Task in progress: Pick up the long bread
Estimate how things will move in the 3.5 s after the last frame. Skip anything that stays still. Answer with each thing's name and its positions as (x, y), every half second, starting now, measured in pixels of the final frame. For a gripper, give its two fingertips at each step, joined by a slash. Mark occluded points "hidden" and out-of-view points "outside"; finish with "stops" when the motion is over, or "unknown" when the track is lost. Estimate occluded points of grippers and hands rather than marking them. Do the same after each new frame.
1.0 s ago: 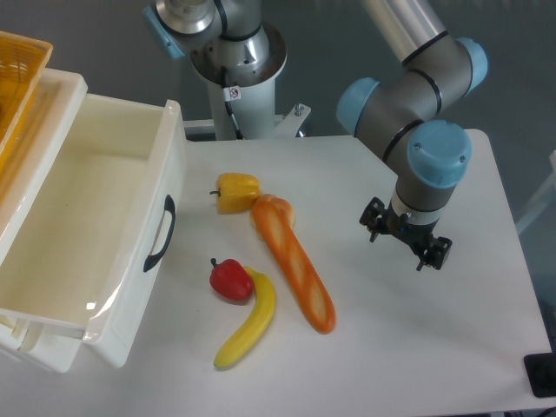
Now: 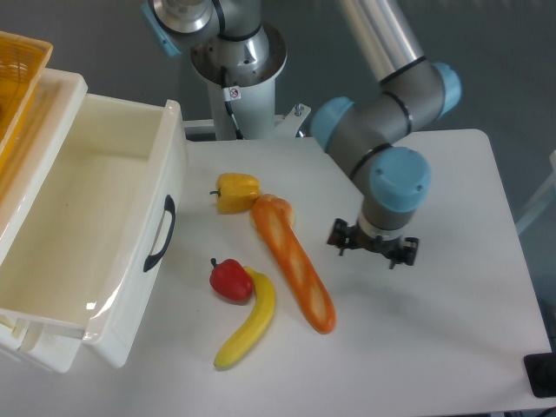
long baguette bread: (295, 264) (295, 264) (295, 264) (296, 263) (300, 265) (317, 279) (329, 283) (359, 279)
gripper: (391, 264)/(346, 252) (339, 261)/(293, 261) (333, 273)/(289, 273) (330, 281)/(288, 283) (311, 282)/(309, 283) (320, 290)/(320, 290) (332, 293)/(332, 293) (355, 287)/(355, 287)

